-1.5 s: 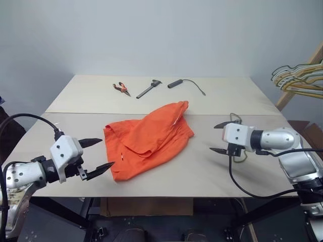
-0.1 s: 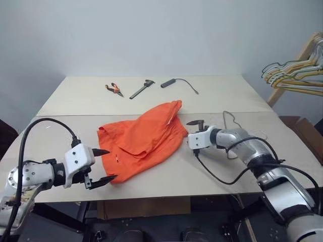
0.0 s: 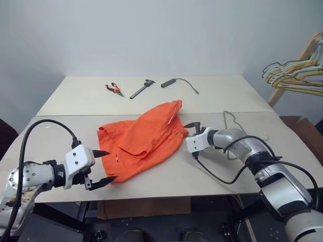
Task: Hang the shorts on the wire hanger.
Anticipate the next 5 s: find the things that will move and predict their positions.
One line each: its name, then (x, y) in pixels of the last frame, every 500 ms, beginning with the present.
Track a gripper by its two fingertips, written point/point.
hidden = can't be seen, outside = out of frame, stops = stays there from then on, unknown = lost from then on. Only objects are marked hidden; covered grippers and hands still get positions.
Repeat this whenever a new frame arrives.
orange shorts: (140, 141) (140, 142) (139, 142) (139, 143) (139, 144) (142, 144) (144, 147) (140, 147) (136, 148) (136, 153) (135, 159)
green wire hanger: (238, 135) (237, 135) (236, 135) (235, 135) (233, 134) (233, 134) (235, 135) (233, 134) stops
left gripper: (110, 153)/(118, 176) (110, 160)/(116, 184) (109, 168)/(114, 191) (112, 168)/(117, 190) (112, 168)/(115, 183) (105, 167)/(106, 170) (105, 161)/(105, 163) (99, 176)/(100, 178) (94, 191)/(95, 193) (90, 203)/(92, 206) (98, 168)/(102, 192)
right gripper: (184, 127)/(186, 141) (182, 133)/(183, 143) (179, 139)/(181, 144) (178, 145)/(179, 147) (178, 149)/(179, 151) (180, 150)/(181, 152) (178, 147)/(179, 149) (179, 153)/(180, 155) (180, 160)/(180, 162) (184, 174)/(185, 176) (203, 142)/(199, 159)

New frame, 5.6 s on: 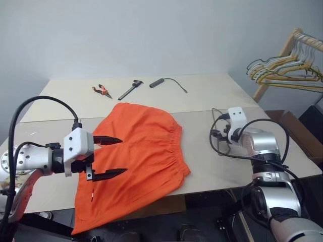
green wire hanger: (227, 131) (222, 129) (220, 130) (213, 118) (187, 74) (166, 76) (161, 82) (149, 77) (131, 68) (136, 69) (138, 68)
left gripper: (123, 141)/(128, 169) (128, 140)/(131, 169) (130, 141)/(134, 170) (134, 130)/(140, 153) (149, 94)/(160, 95) (153, 81)/(156, 81) (149, 78)/(151, 79) (132, 73)/(134, 74) (103, 65)/(105, 67) (108, 68)/(110, 69) (115, 74)/(117, 77)
right gripper: (224, 130)/(217, 135) (217, 135)/(210, 140) (216, 141)/(213, 142) (212, 131)/(210, 133) (192, 105)/(190, 107) (177, 110)/(175, 111) (176, 112)/(172, 117) (181, 116)/(175, 128) (181, 128)/(181, 141) (163, 128)/(163, 138) (161, 131)/(161, 133)

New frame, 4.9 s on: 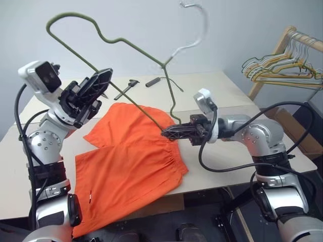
orange shorts: (130, 164) (129, 164) (130, 164) (125, 165) (123, 166) (122, 167) (121, 167) (123, 165) (133, 159) (132, 160) (126, 162)
green wire hanger: (137, 69) (141, 66) (194, 107) (213, 144) (207, 145) (199, 147) (193, 141) (181, 140) (186, 126) (179, 120) (169, 114)
left gripper: (111, 69)/(113, 70) (134, 96)/(134, 106) (128, 139)/(131, 160) (131, 144)/(131, 167) (132, 145)/(132, 168) (132, 146)/(133, 169) (133, 148)/(133, 172) (132, 150)/(133, 173) (132, 152)/(133, 175) (125, 108)/(131, 130) (140, 81)/(144, 106)
right gripper: (161, 132)/(161, 134) (160, 128)/(159, 130) (200, 146)/(200, 148) (220, 174)/(220, 175) (215, 175)/(215, 177) (209, 177)/(209, 179) (203, 170)/(203, 172) (194, 166)/(194, 168) (195, 151)/(195, 153) (193, 148)/(193, 149) (192, 141)/(192, 142)

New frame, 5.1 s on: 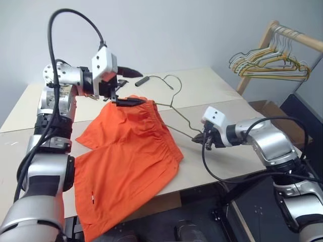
orange shorts: (125, 163) (124, 163) (123, 164) (122, 164) (120, 164) (118, 164) (121, 163) (125, 162) (137, 160) (143, 157) (146, 153)
green wire hanger: (167, 112) (158, 115) (155, 117) (153, 114) (150, 111) (148, 110) (144, 111) (141, 112) (142, 119) (143, 120) (145, 118)
left gripper: (143, 76)/(146, 101) (145, 97)/(144, 114) (138, 110)/(142, 117) (136, 112)/(139, 115) (133, 111)/(135, 114) (131, 111)/(133, 113) (127, 111)/(129, 114) (123, 113)/(125, 116) (124, 119)/(126, 121) (125, 119)/(127, 121) (128, 116)/(130, 118)
right gripper: (192, 139)/(192, 141) (188, 139)/(188, 140) (186, 138)/(186, 140) (193, 127)/(188, 135) (189, 134)/(181, 143) (178, 153)/(171, 157) (176, 152)/(173, 154) (178, 149)/(177, 151) (189, 142)/(189, 144) (192, 131)/(192, 133) (185, 118)/(185, 120)

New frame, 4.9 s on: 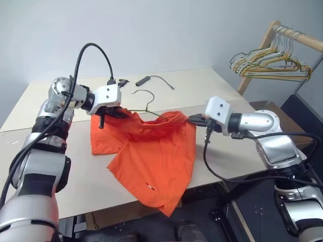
orange shorts: (146, 153) (146, 154) (147, 155) (149, 156) (157, 152) (187, 144) (220, 138) (220, 138) (265, 125) (278, 130) (278, 130)
green wire hanger: (145, 117) (146, 123) (147, 122) (148, 122) (151, 120) (167, 114) (212, 103) (272, 111) (318, 91) hidden hidden
left gripper: (128, 115)/(129, 117) (129, 120)/(131, 122) (130, 116)/(132, 123) (130, 112)/(133, 124) (130, 106)/(133, 126) (122, 91)/(125, 113) (116, 82)/(125, 101) (126, 78)/(135, 97) (139, 81)/(147, 101) stops
right gripper: (187, 117)/(187, 119) (176, 121)/(176, 124) (174, 125)/(174, 127) (173, 130)/(173, 132) (174, 132)/(174, 134) (186, 130)/(186, 132) (222, 122)/(221, 124) (273, 113)/(272, 115) (318, 96)/(317, 98) outside outside

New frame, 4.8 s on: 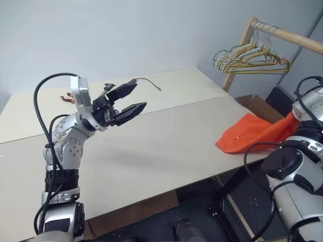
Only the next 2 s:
orange shorts: (278, 129) (279, 132) (280, 131) (283, 132) (298, 148)
left gripper: (137, 84)/(147, 102) (138, 83)/(148, 102) (138, 82)/(148, 102) (121, 93)/(132, 111) (100, 123)/(114, 137)
right gripper: outside outside outside (242, 63)/(230, 70) (191, 110)/(179, 128)

